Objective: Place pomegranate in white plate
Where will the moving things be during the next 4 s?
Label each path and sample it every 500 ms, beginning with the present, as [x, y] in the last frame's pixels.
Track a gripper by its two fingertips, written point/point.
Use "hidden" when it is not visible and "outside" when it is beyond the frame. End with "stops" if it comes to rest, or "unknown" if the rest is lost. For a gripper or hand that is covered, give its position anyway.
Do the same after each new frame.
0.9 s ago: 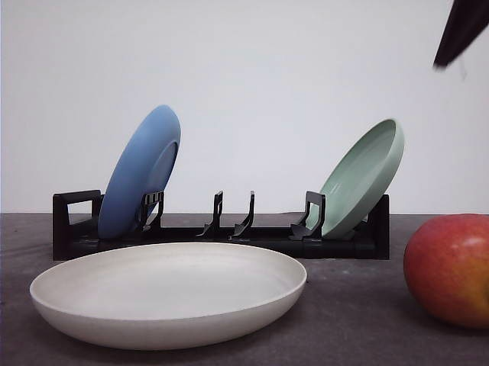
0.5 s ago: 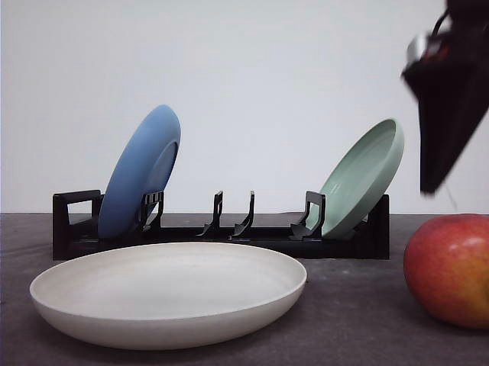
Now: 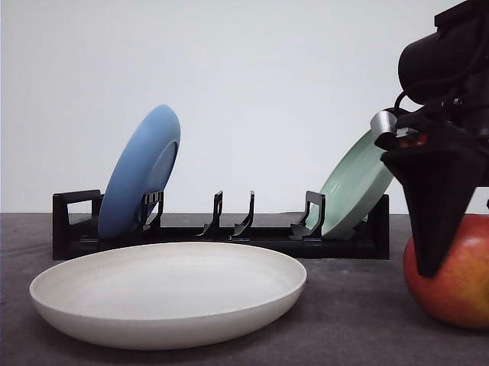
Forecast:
red-orange pomegranate: [463, 271] [315, 194] [198, 227] [191, 243] [192, 248] stops
robot's right gripper: [440, 289]/outside [291, 202]/[333, 221] [158, 239]/[203, 251] [131, 263]/[210, 279] [182, 79]/[247, 112] outside outside outside outside

